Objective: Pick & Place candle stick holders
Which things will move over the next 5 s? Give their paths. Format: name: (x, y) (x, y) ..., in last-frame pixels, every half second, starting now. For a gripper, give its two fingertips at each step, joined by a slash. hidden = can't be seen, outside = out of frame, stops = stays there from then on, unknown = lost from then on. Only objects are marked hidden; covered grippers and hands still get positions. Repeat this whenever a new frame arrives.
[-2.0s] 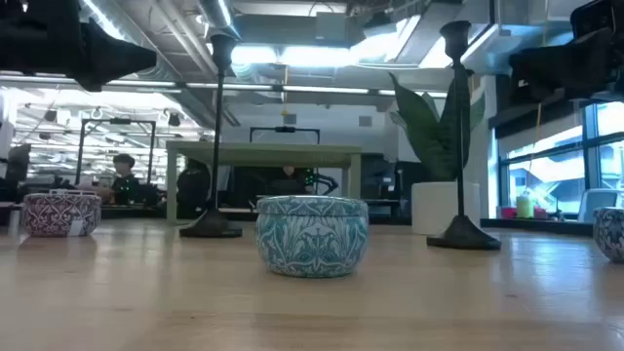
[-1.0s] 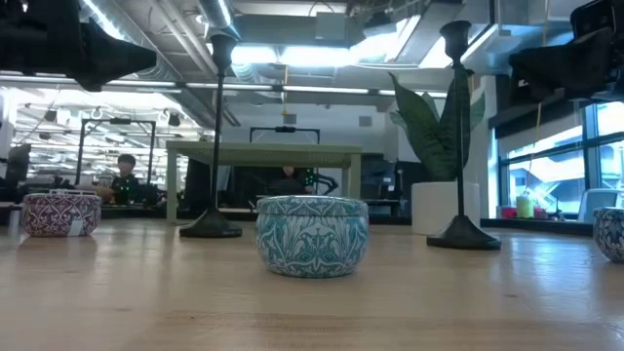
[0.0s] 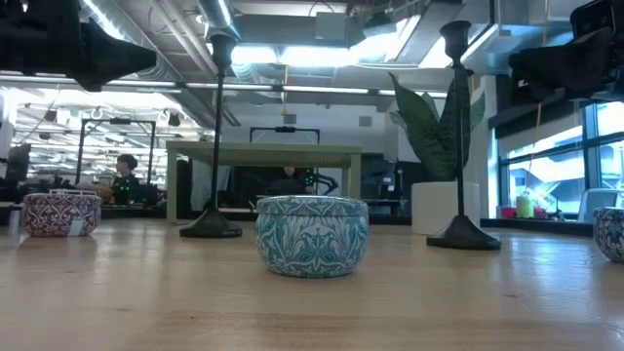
robot's left gripper: (155, 61)/(155, 57) (155, 61)/(155, 57) (155, 61)/(155, 57) (155, 61)/(155, 57) (155, 63)/(156, 59) (149, 15)/(148, 7) (153, 33)/(150, 22) (150, 18)/(147, 4) (147, 10)/outside (148, 24)/(149, 16) outside
robot's right gripper: (518, 56)/(509, 60) (519, 56)/(509, 60) (519, 56)/(509, 60) (519, 56)/(510, 60) (519, 47)/(510, 51) outside outside outside outside outside outside

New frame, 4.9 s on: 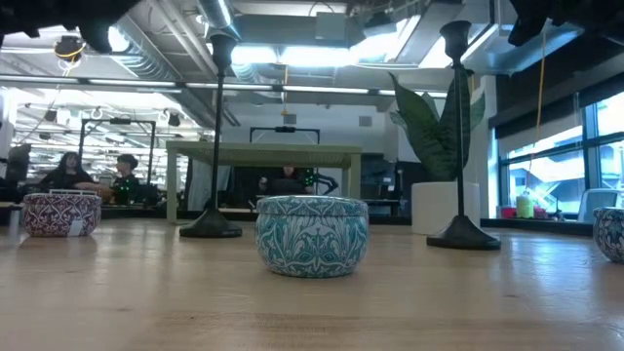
black candlestick holder: (215, 137) (215, 137) (215, 137) (215, 137) (215, 137) (215, 137) (215, 137) (225, 109) (228, 72) (222, 41) (219, 61)
robot's left gripper: outside outside (180, 2)/outside (207, 38)/(206, 22) (215, 66)/(211, 53) (231, 93)/(230, 81) (236, 88)/(237, 79) (242, 54)/(242, 53) outside outside (226, 26)/(228, 25)
robot's right gripper: outside outside outside outside outside outside outside outside outside outside outside/(428, 3)

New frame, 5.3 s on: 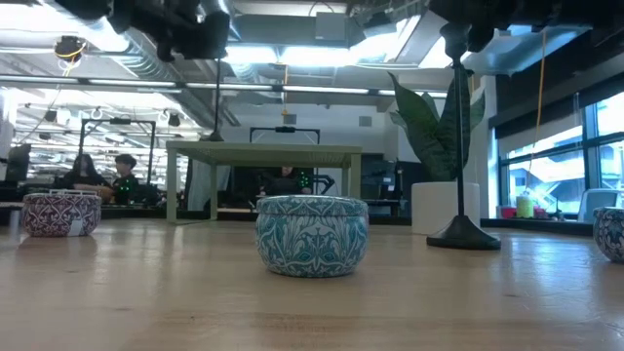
black candlestick holder: (217, 80) (225, 89) (227, 95) stops
black candlestick holder: (461, 136) (461, 136) (461, 136) (461, 136) (461, 136) (461, 136) (461, 136) (461, 136) (445, 112) (419, 73) (389, 44)
robot's left gripper: (225, 57)/(227, 57) (231, 72)/(233, 72) (231, 75)/(235, 74) (228, 76)/(238, 74) (222, 52)/(233, 48) (212, 16)/(219, 8) outside outside outside outside outside
robot's right gripper: outside/(427, 6) outside/(427, 7) outside/(427, 7) outside/(427, 7) outside/(427, 6) outside outside/(426, 18) (454, 21)/(430, 43) (452, 32)/(435, 47) outside/(428, 4) outside

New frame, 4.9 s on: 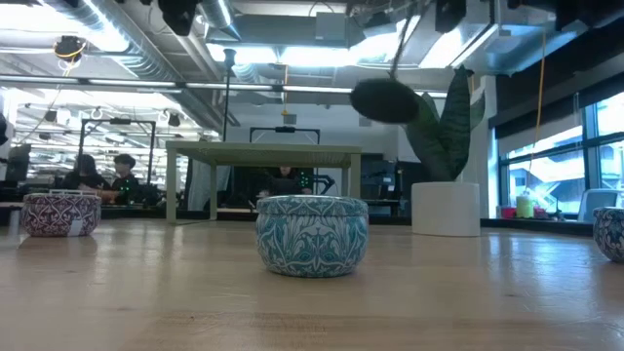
black candlestick holder: (398, 42) (352, 51) (307, 60) (281, 79) (276, 93) (277, 96) (281, 97) (277, 98) (279, 99) (272, 99) (265, 99)
robot's right gripper: outside outside outside (278, 28)/(282, 34) (274, 47)/(279, 52) (273, 48)/(279, 54) (273, 49)/(279, 56) (273, 46)/(279, 52) stops

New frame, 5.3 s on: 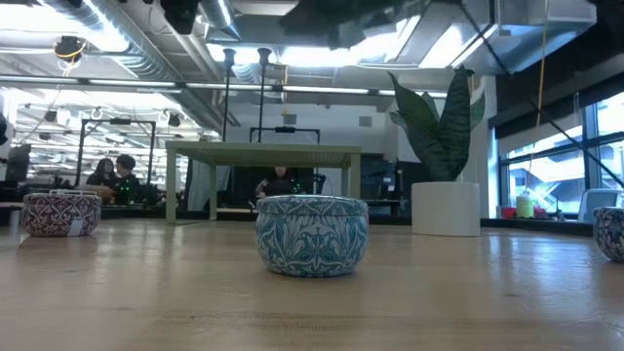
black candlestick holder: hidden hidden hidden hidden hidden hidden hidden hidden (174, 39) (225, 49) (290, 62)
robot's left gripper: outside outside outside outside outside outside outside outside outside outside (303, 17)/(303, 17)
robot's right gripper: (280, 20)/(285, 28) outside outside outside outside outside outside outside outside outside outside

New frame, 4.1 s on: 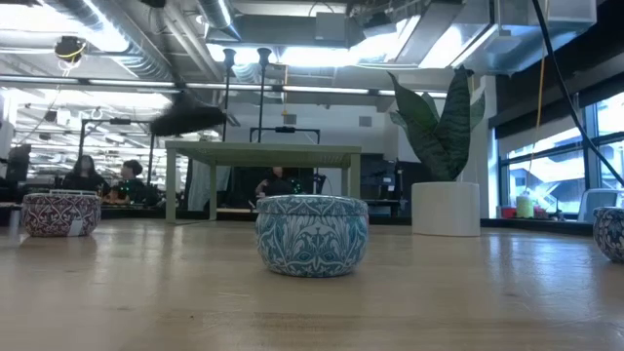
black candlestick holder: (174, 39) (238, 52) (303, 64) (306, 60) (310, 56) (313, 52) (306, 64) (298, 76) (304, 74) (311, 73) (302, 37)
robot's left gripper: outside outside (307, 13)/(307, 13) (310, 12)/(310, 11) (312, 2)/(312, 2) (312, 3)/(312, 3) (311, 8)/(311, 4) (303, 31)/(305, 27) (298, 44)/(299, 40) (282, 53)/(283, 50) (236, 20)/(235, 14)
robot's right gripper: outside outside outside outside outside outside outside outside/(285, 7) (286, 4)/(288, 15) (292, 17)/(295, 26) outside

